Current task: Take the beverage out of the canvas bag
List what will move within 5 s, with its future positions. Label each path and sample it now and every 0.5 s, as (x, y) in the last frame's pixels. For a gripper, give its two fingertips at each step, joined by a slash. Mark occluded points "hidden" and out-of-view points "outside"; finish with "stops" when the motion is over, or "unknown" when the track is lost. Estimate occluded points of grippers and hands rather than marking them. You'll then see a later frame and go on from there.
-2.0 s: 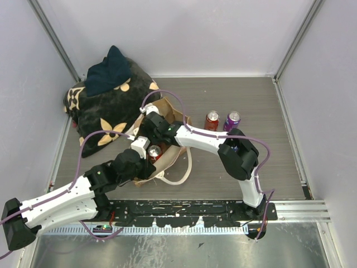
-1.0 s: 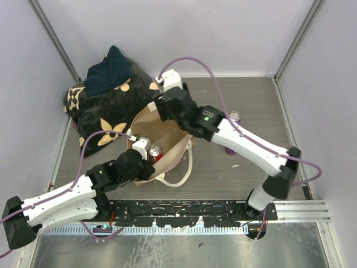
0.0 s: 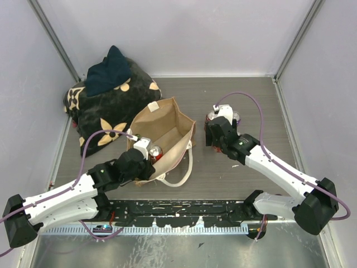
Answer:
robot's right gripper: (210, 137)/(226, 135) (206, 139)/(221, 138) (206, 137)/(221, 137) (205, 124)/(226, 124) (175, 101)/(196, 97) (161, 151)/(177, 139) (160, 165)/(173, 151) (153, 166)/(165, 151) (153, 163)/(162, 152) (153, 137)/(166, 126) (175, 113)/(193, 106)

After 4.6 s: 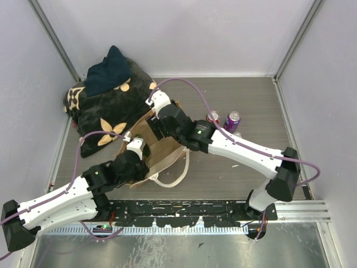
robot's left gripper: (148, 169)/(148, 169) (148, 168)/(148, 168) (147, 167)/(147, 167) (148, 167)/(148, 167) (147, 166)/(148, 166) (146, 164)/(146, 164) (136, 150)/(139, 151) (122, 146)/(125, 146) (127, 155)/(130, 155) (134, 165)/(136, 165) (138, 169)/(138, 169)
robot's right gripper: (155, 127)/(169, 117) (194, 109)/(214, 105) (231, 148)/(249, 150) (225, 160)/(240, 165) (222, 165)/(237, 170) (218, 153)/(238, 159) (203, 115)/(224, 117) (168, 129)/(186, 120) (157, 144)/(173, 132) (164, 134)/(183, 122) (158, 138)/(175, 125)

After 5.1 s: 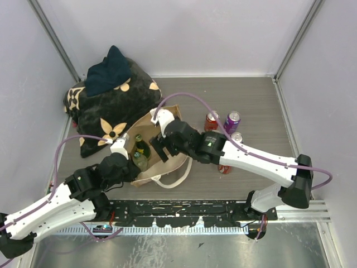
green glass bottle: (142, 147) (142, 147) (142, 147) (143, 147) (144, 146) (146, 144) (151, 143) hidden (220, 128) (214, 143) (208, 157)
robot's right gripper: (158, 151)/(173, 136) (164, 171)/(177, 157) (149, 149)/(163, 136) (139, 144)/(152, 134) (138, 140)/(148, 133) (138, 137)/(144, 133) (150, 133)/(155, 127) (175, 107)/(184, 102) (217, 100)/(228, 98) (208, 132)/(216, 130) (205, 148)/(213, 145)

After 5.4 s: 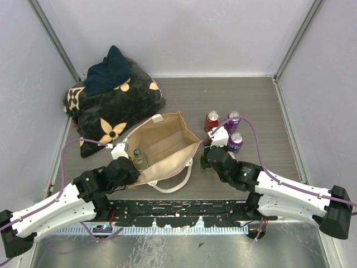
tan canvas bag: (161, 151) (161, 151) (161, 153) (160, 155) (159, 156) (158, 156) (155, 156) stops
robot's left gripper: (139, 172)/(139, 172) (138, 172)/(139, 172) (137, 172)/(138, 172) (137, 171)/(137, 171) (136, 170)/(137, 170) (136, 170)/(137, 170) (135, 170)/(135, 170) (134, 170)/(134, 170) (134, 170)/(134, 170) (133, 169)/(133, 169) (132, 166)/(133, 166)
robot's right gripper: (205, 148)/(213, 146) (199, 145)/(220, 142) (189, 117)/(208, 112) (152, 142)/(164, 130) (145, 157)/(156, 143) (137, 162)/(147, 149) (133, 153)/(137, 149) (131, 153)/(137, 146) (128, 155)/(136, 145) (127, 153)/(134, 144) (135, 146)/(140, 138)

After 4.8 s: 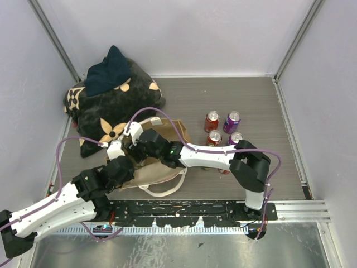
tan canvas bag: (154, 155) (152, 151) (151, 147) (152, 145) (154, 143) (149, 136) (143, 127) (141, 125) stops
clear glass bottle: (138, 158) (146, 150) (154, 142) hidden hidden (204, 106) (199, 114) (194, 130) (195, 133) stops
robot's left gripper: (132, 168)/(133, 168) (133, 160)/(135, 160) (136, 156)/(140, 156) (149, 139)/(154, 140) (154, 131)/(159, 132) (149, 123)/(152, 123) (129, 113)/(133, 112) (126, 115)/(143, 111) (123, 110)/(141, 106) (122, 112)/(140, 108) (113, 109)/(132, 105)
robot's right gripper: (130, 152)/(137, 143) (143, 137)/(147, 131) (147, 129)/(151, 123) (156, 89)/(163, 83) (187, 63)/(195, 59) (209, 74)/(217, 72) (194, 92)/(201, 90) (190, 112)/(196, 109) (192, 118)/(198, 116) (189, 118)/(207, 112) (203, 99)/(225, 96)

